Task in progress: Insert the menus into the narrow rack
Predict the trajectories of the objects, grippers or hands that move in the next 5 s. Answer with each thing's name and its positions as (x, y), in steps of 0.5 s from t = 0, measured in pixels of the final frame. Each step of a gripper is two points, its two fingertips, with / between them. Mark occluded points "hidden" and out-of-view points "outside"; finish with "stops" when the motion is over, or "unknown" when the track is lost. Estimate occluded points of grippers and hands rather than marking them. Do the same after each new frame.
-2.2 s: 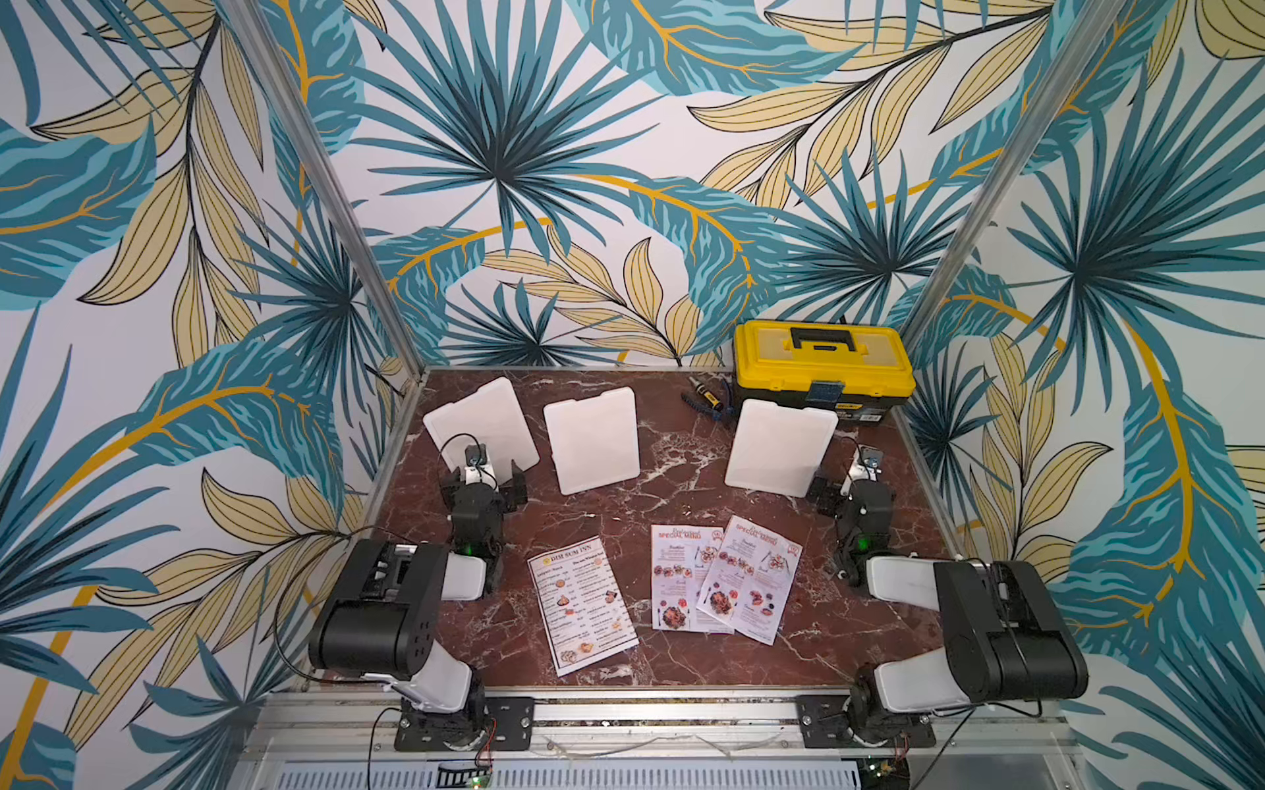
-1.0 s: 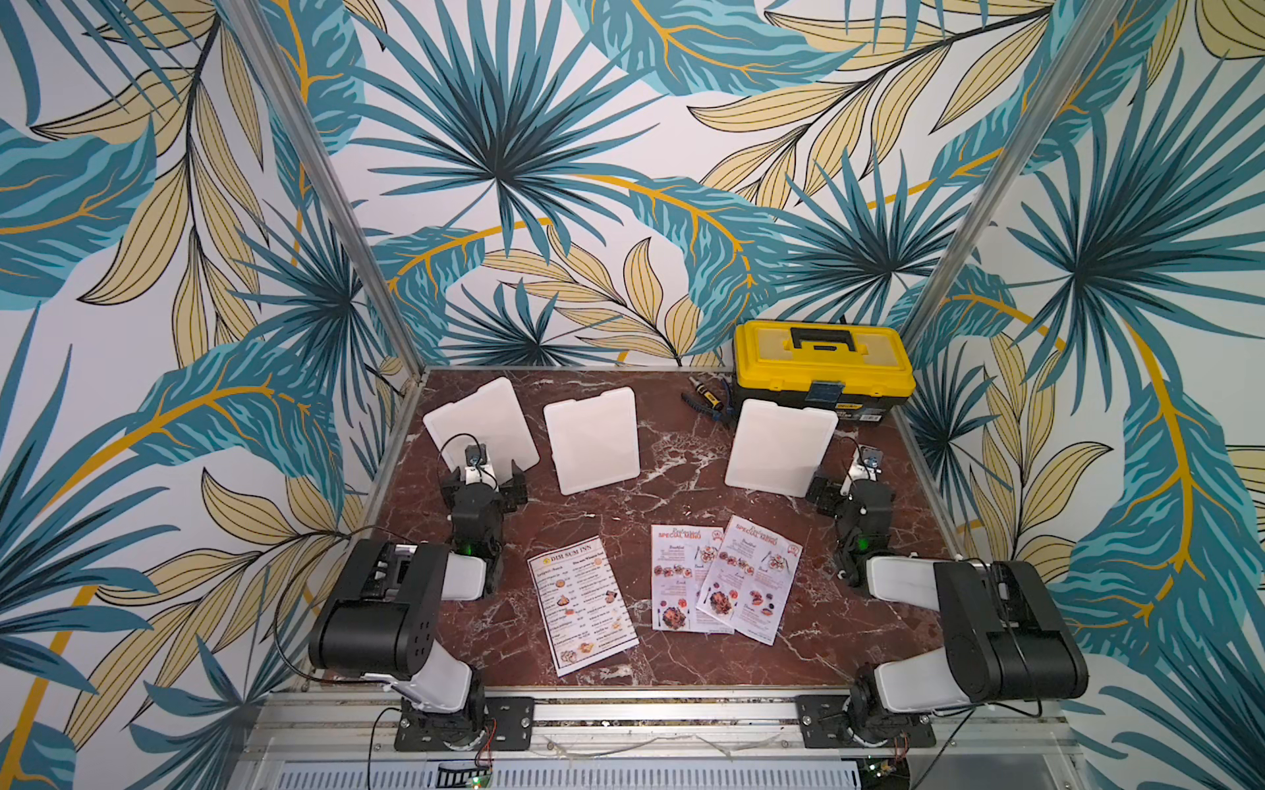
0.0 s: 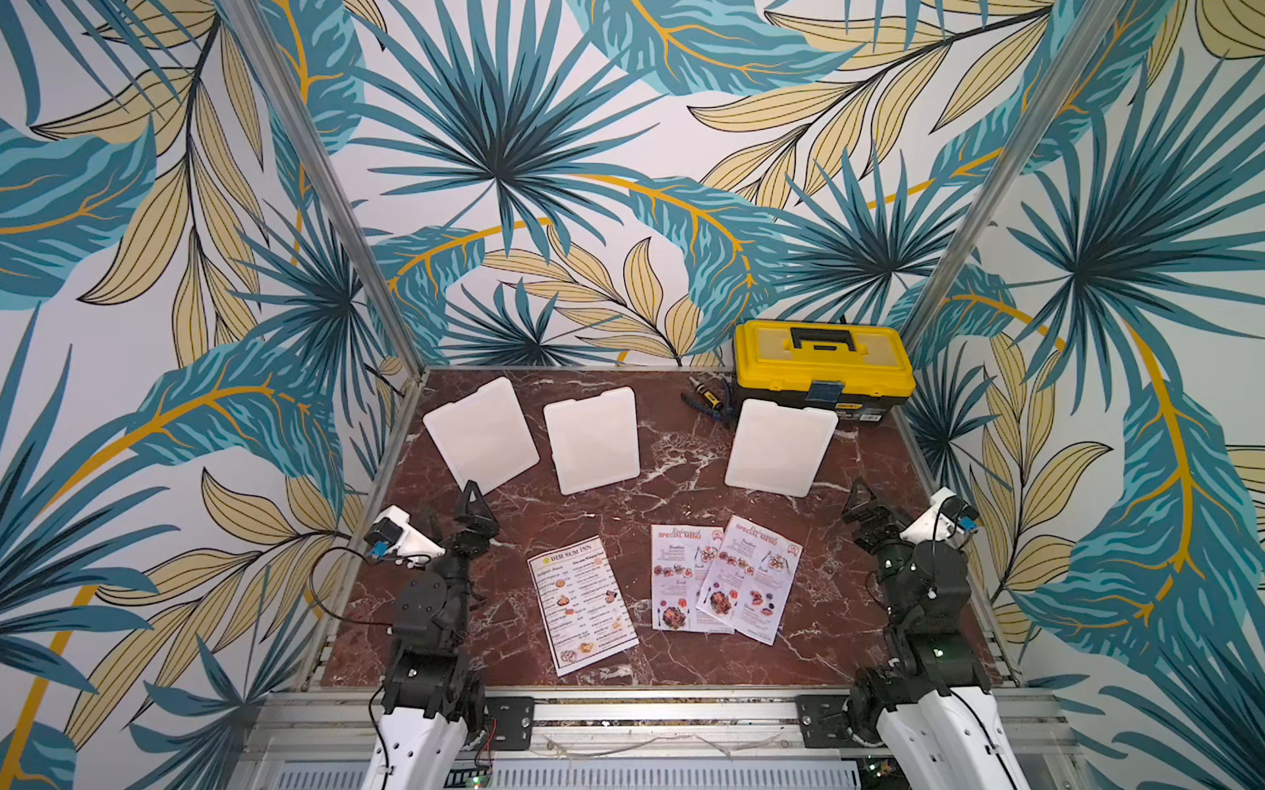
white narrow menu rack: (781, 448) (781, 448) (781, 448) (781, 448) (781, 448) (778, 448) (767, 446) (743, 456) (727, 458) stops
robot's left gripper: (433, 508)/(473, 484) (487, 487)/(525, 464) (538, 487)/(574, 472) (654, 493)/(690, 495) (703, 446)/(728, 454) (723, 428)/(747, 439) (734, 432)/(756, 443) (714, 447)/(735, 458) (692, 450)/(718, 461) (663, 445)/(705, 459) (599, 448)/(647, 450)
robot's right gripper: (855, 482)/(894, 507) (797, 471)/(842, 492) (787, 523)/(833, 542) (784, 544)/(824, 567) (832, 503)/(859, 532) (833, 470)/(846, 495) (808, 451)/(821, 474) (785, 454)/(801, 475) (766, 458)/(784, 479) (779, 457)/(806, 485) (835, 485)/(868, 523)

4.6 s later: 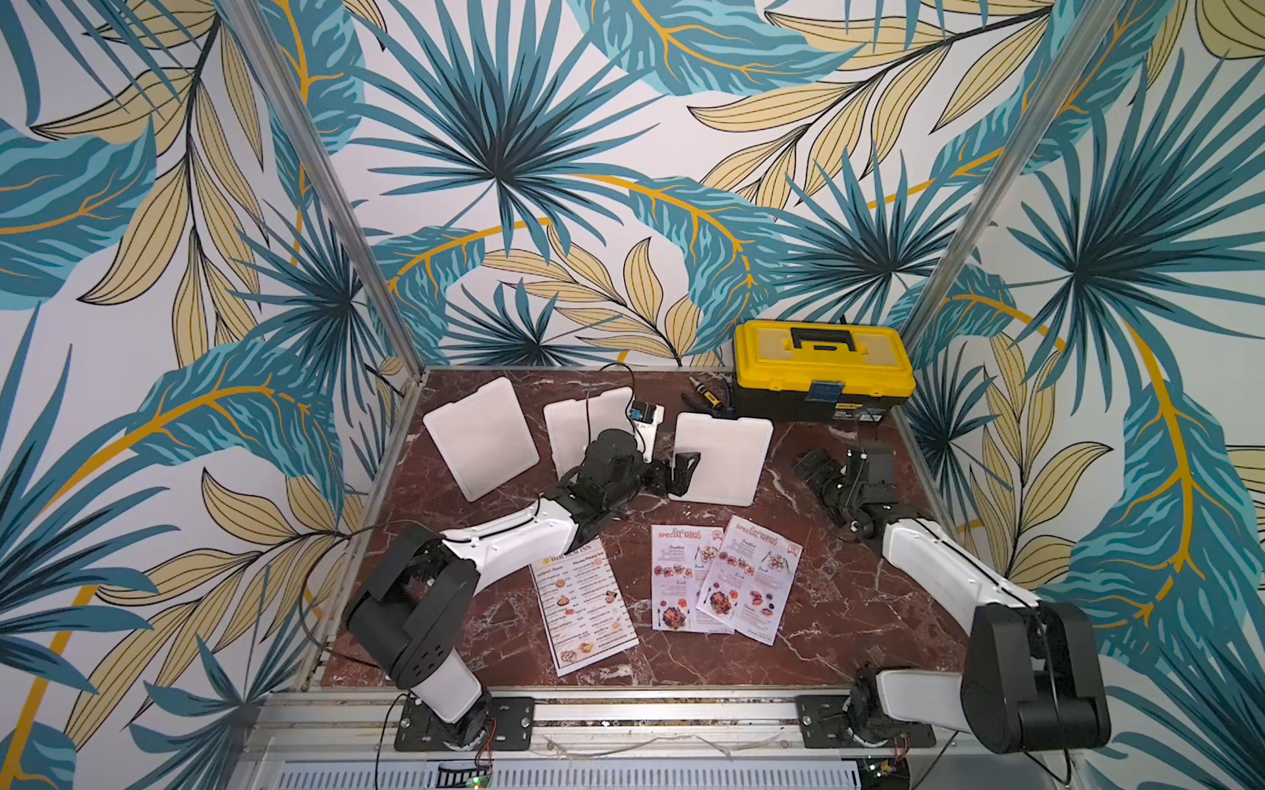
pink special menu sheet: (749, 579) (749, 579) (749, 579) (749, 579) (748, 578) (746, 577) (748, 578) (748, 554) (749, 517) (721, 466) (725, 476)
robot's left gripper: (657, 443)/(700, 457) (597, 451)/(646, 454) (674, 500)/(707, 513) (702, 527)/(729, 533) (703, 557)/(728, 561) (709, 572)/(732, 577) (721, 573)/(725, 574) (733, 551)/(734, 551) (720, 522)/(721, 523) (691, 480)/(692, 480) (699, 488)/(700, 489)
robot's right gripper: (795, 459)/(824, 491) (832, 490)/(868, 526) (793, 533)/(816, 547) (785, 560)/(800, 569) (781, 559)/(798, 569) (772, 552)/(788, 562) (769, 550)/(788, 562) (793, 529)/(825, 549) (787, 547)/(817, 547) (748, 543)/(766, 531) (742, 526)/(761, 509)

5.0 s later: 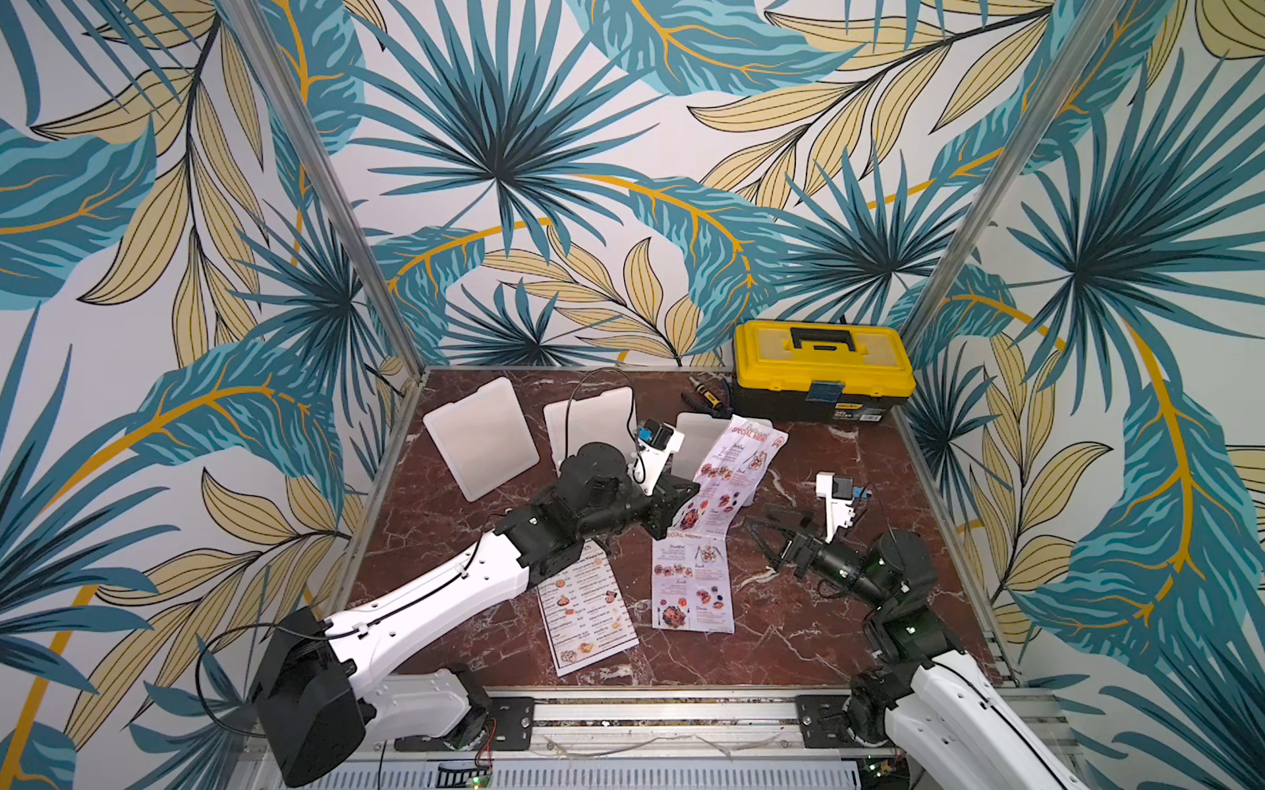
pink special menu sheet: (725, 476) (733, 483) (740, 490) (745, 484) (751, 474) (755, 467) (758, 461) (759, 462) (755, 453) (751, 445) (750, 434)
robot's left gripper: (699, 488)/(700, 489) (703, 497)/(704, 497) (700, 498)/(701, 499) (689, 491)/(703, 504) (694, 497)/(703, 507) (694, 502)/(699, 509) (693, 500)/(695, 503) (689, 497)/(692, 500) (685, 491)/(686, 492) (681, 482)/(682, 483) (679, 442)/(679, 442)
robot's right gripper: (742, 526)/(761, 509) (738, 514)/(756, 495) (754, 508)/(759, 499) (762, 496)/(762, 496) (761, 483)/(761, 483) (766, 479)/(766, 479) (771, 475)/(771, 475) (771, 478)/(771, 478) (769, 474)/(773, 468) (769, 459)/(770, 459) (766, 438)/(766, 437)

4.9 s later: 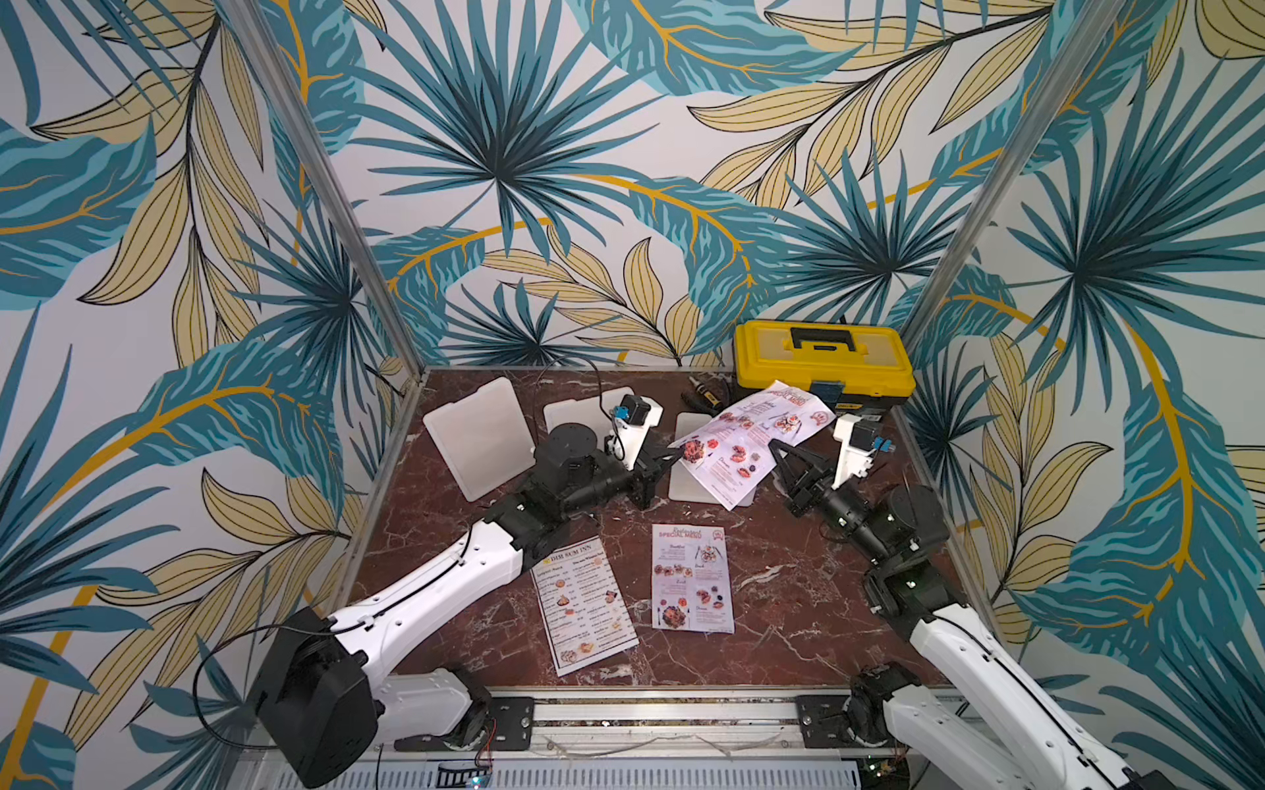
pink special menu sheet: (751, 442) (743, 399) (735, 356) (729, 348) (724, 348) (723, 357) (723, 366) (721, 362) (721, 355) (721, 365) (721, 367)
robot's left gripper: (680, 451)/(681, 451) (673, 413)/(674, 414) (679, 389)/(680, 390) (680, 375)/(681, 375) (677, 377)/(678, 377) (677, 379)/(677, 380) (675, 396)/(676, 397) stops
robot's right gripper: (768, 446)/(769, 446) (760, 401)/(760, 401) (756, 363)/(756, 363) (752, 350)/(752, 350) (747, 353)/(747, 353) (746, 365)/(747, 365) (745, 377)/(745, 377) (746, 362)/(746, 362) (743, 362)/(743, 362) (744, 377)/(744, 377) (747, 377)/(747, 377)

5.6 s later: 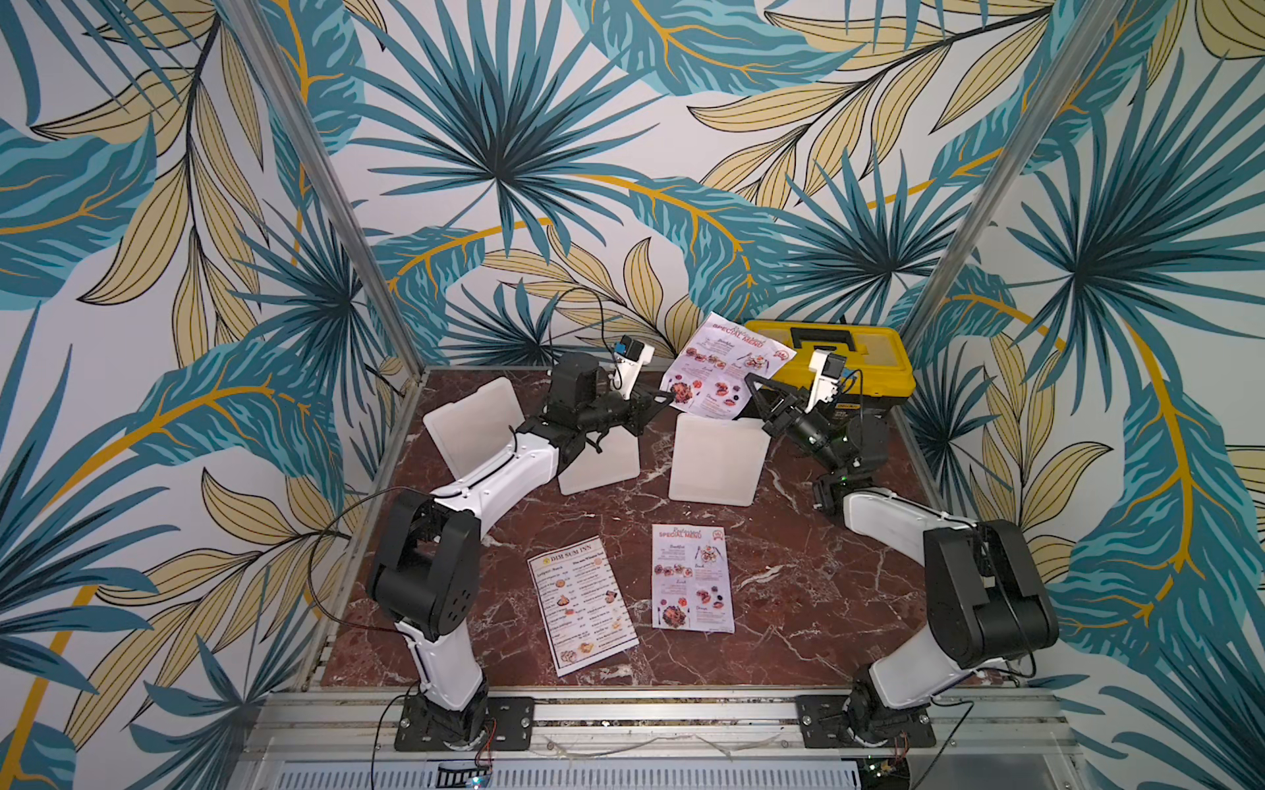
robot's left gripper: (672, 396)/(673, 396) (667, 398)/(676, 404) (663, 402)/(673, 409) (665, 401)/(675, 407) (653, 389)/(664, 397) (661, 370)/(673, 381) (670, 389)/(674, 393) stops

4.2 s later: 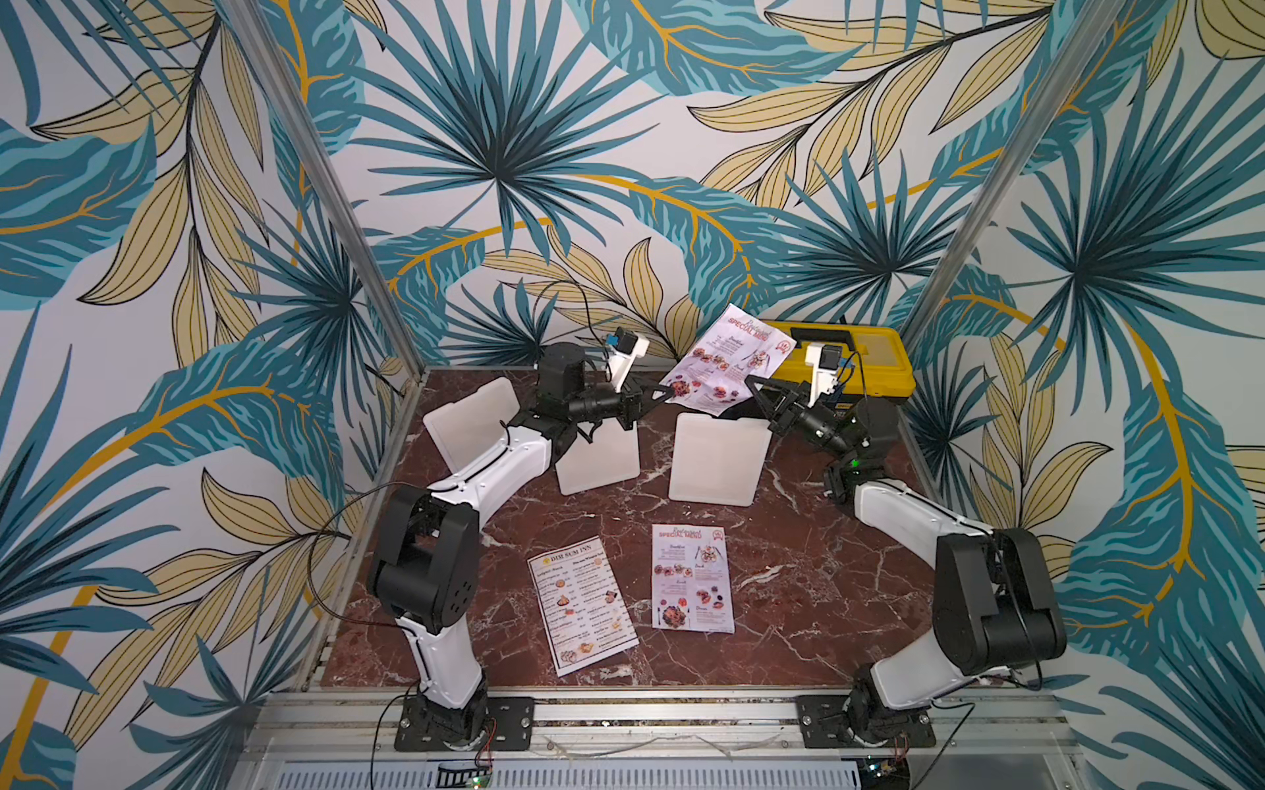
pink special menu sheet: (727, 359) (729, 365) (730, 371) (731, 373) (733, 373) (733, 371) (740, 365) (740, 368) (744, 376) stops
robot's left gripper: (672, 390)/(673, 390) (674, 390)/(675, 390) (676, 390)/(676, 391) (676, 391)/(677, 391) (676, 386)/(677, 386) (677, 384)/(677, 384) (668, 380)/(676, 384) (656, 387)/(668, 393) (659, 410)/(671, 417) stops
robot's right gripper: (746, 383)/(746, 383) (751, 382)/(751, 382) (752, 387)/(752, 387) (754, 387)/(754, 387) (753, 384)/(754, 384) (754, 383)/(754, 383) (762, 384)/(762, 384) (763, 387)/(763, 387) (772, 396)/(772, 396) stops

